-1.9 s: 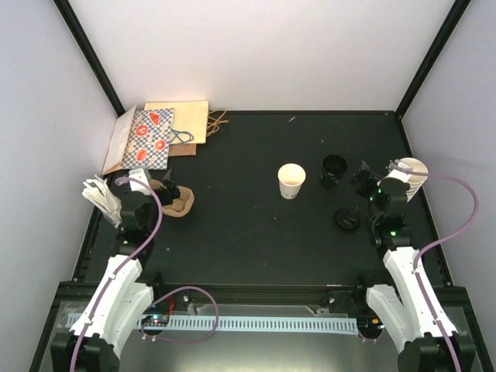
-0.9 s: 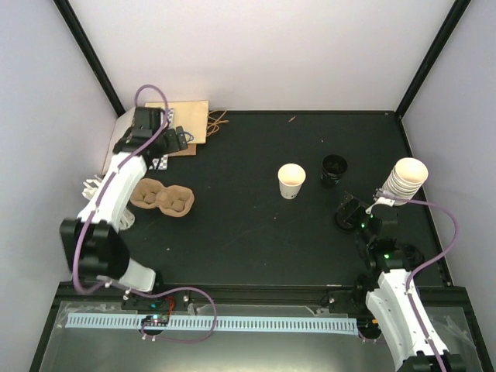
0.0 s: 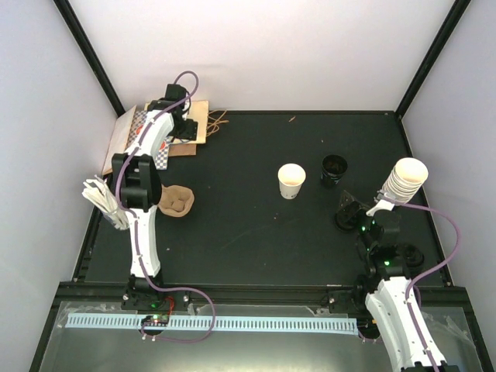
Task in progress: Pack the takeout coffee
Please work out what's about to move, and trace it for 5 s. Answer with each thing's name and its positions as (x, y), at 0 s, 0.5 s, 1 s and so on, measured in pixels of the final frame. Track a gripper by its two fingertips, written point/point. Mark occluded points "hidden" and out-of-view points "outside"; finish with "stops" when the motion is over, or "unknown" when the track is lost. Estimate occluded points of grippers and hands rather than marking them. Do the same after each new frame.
checkered paper bag: (141, 139) (141, 139) (140, 138) (145, 131) (184, 143) (224, 176) (227, 189) (229, 201) (230, 202) stops
robot's left gripper: (170, 134)/(192, 137) (177, 140)/(193, 144) (184, 140)/(184, 140) (154, 102)/(155, 102) (174, 89)/(174, 89) (209, 138)/(209, 138) (214, 158)/(214, 158) (215, 167)/(216, 167) (216, 170)/(216, 170) stops
robot's right gripper: (343, 192)/(365, 203) (343, 192)/(365, 203) (342, 193)/(365, 203) (342, 193)/(365, 203) (343, 192)/(365, 203) (335, 191)/(358, 200) (326, 172)/(349, 178) (298, 172)/(321, 170) (298, 173)/(316, 171) (297, 169)/(311, 167) (302, 172)/(303, 172)

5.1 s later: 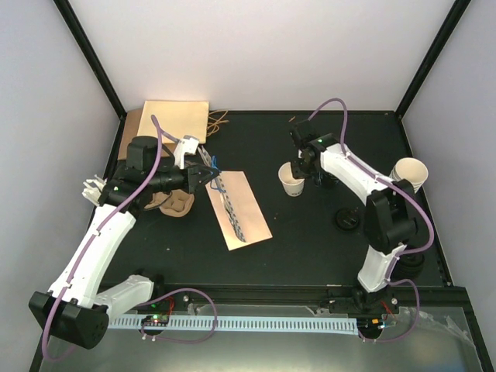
checkered paper bag: (233, 203) (233, 203) (234, 203) (234, 203) (235, 203) (238, 204) (244, 208) stops
white paper cup: (292, 179) (308, 201) (315, 209) (318, 212) stops
robot's left gripper: (217, 172)/(217, 172) (217, 172)/(217, 172) (218, 172)/(218, 173) (218, 173)/(218, 173) (218, 173)/(218, 173) (226, 175)/(226, 175) (232, 177)/(232, 177) (234, 176)/(234, 176) (235, 176)/(235, 176) (233, 175)/(237, 176) (217, 182)/(226, 185)
robot's right gripper: (304, 172)/(304, 172) (320, 194)/(320, 194) (328, 205)/(329, 205) (324, 204)/(338, 204) (315, 172)/(343, 171) (279, 171)/(305, 162) (243, 184)/(258, 174) (233, 207)/(244, 193) (227, 193)/(238, 181) (233, 186)/(233, 186) (238, 184)/(238, 184)

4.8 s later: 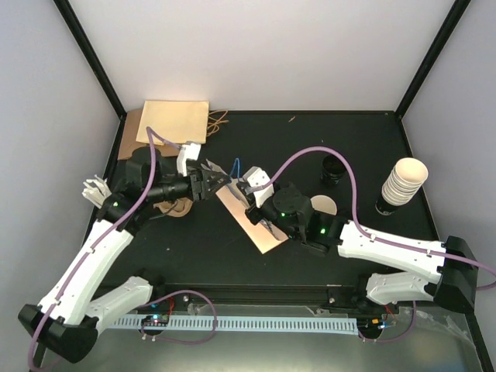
checkered paper bag: (247, 209) (245, 209) (244, 206) (246, 207) (251, 209) (244, 212) (225, 186) (228, 185) (233, 184) (228, 184) (227, 182)
robot's left gripper: (220, 176)/(229, 179) (214, 197)/(225, 200) (211, 219)/(225, 213) (214, 211)/(227, 200) (220, 210)/(229, 201) (218, 201)/(218, 200) (207, 177)/(208, 177) (219, 172)/(220, 173) (226, 174)/(227, 174) (223, 171)/(223, 172) (221, 170)/(222, 171)
robot's right gripper: (238, 184)/(238, 184) (237, 184)/(237, 184) (236, 185)/(236, 185) (234, 187)/(234, 187) (233, 188)/(233, 188) (233, 188)/(233, 188) (245, 184)/(245, 184) (260, 192)/(262, 191) (264, 202)/(271, 198) (271, 198)/(280, 193) (258, 167)/(267, 164)

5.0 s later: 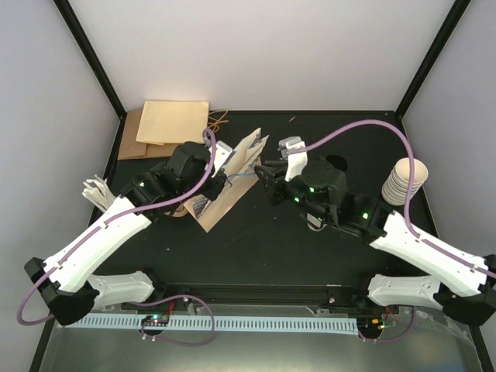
checkered paper bag: (227, 181) (225, 180) (223, 181) (231, 189) (244, 208) (248, 210) (251, 205) (252, 198) (250, 189) (253, 185) (257, 183)
robot's left gripper: (221, 170)/(222, 171) (221, 172)/(221, 173) (219, 171)/(220, 171) (222, 175)/(223, 176) (238, 188)/(238, 189) (241, 191)/(242, 191) (238, 185)/(239, 186) (235, 174)/(236, 174) (232, 172)/(234, 173) (230, 173)/(231, 173) (237, 176)/(238, 176)
robot's right gripper: (257, 167)/(265, 163) (243, 151)/(243, 151) (237, 171)/(237, 171) (246, 194)/(246, 194) (252, 209)/(252, 209) (248, 212)/(248, 212) (242, 210)/(242, 210) (242, 211)/(242, 211) (235, 202)/(235, 202) (241, 198)/(241, 198) (234, 191)/(234, 191)

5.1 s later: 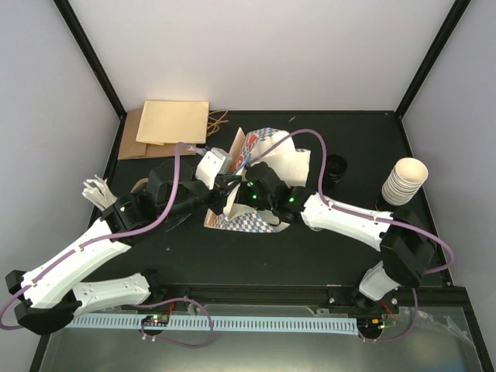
checkered paper bag: (258, 183) (261, 182) (260, 178) (263, 177) (265, 175) (263, 173) (263, 175) (261, 189) (258, 207) (257, 215) (257, 216)
robot's left gripper: (239, 177)/(240, 177) (236, 176)/(237, 176) (230, 173)/(231, 174) (225, 172)/(226, 173) (220, 171)/(221, 172) (214, 166)/(215, 167) (218, 167)/(219, 168) (219, 174)/(220, 175) (217, 186)/(236, 192) (197, 172)/(224, 178) (175, 167)/(203, 170)
robot's right gripper: (232, 190)/(232, 190) (241, 191)/(241, 191) (254, 187)/(254, 187) (267, 183)/(267, 183) (275, 181)/(275, 181) (276, 184)/(276, 184) (266, 187)/(266, 187) (261, 187)/(261, 187) (260, 196)/(260, 196) (252, 204)/(252, 204) (248, 211)/(248, 211)

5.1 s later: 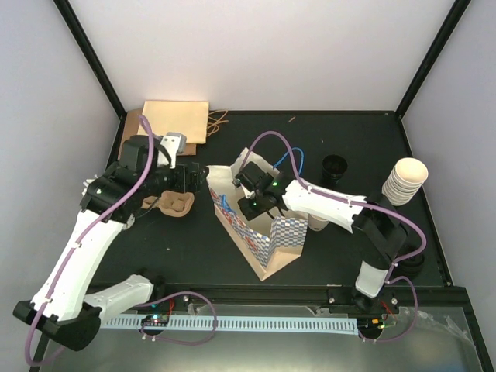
checkered paper bag: (257, 216) (257, 216) (257, 216) (257, 216) (257, 215) (256, 215) (252, 204) (251, 181) (243, 148) stops
robot's left gripper: (179, 166)/(207, 170) (192, 154)/(217, 168) (213, 153)/(231, 171) (224, 157)/(236, 175) (227, 160)/(232, 168) (227, 159)/(227, 159) (220, 155)/(220, 155) (220, 133)/(220, 133) (210, 103)/(211, 103) (182, 100)/(210, 105) (151, 177)/(182, 174)
robot's right gripper: (248, 208)/(248, 208) (247, 201)/(247, 201) (249, 188)/(249, 188) (250, 185)/(250, 185) (251, 186)/(251, 186) (253, 188)/(253, 188) (260, 180)/(260, 180) (263, 161)/(264, 161) (285, 155)/(291, 152) (283, 185)/(288, 182) (282, 190)/(287, 187)

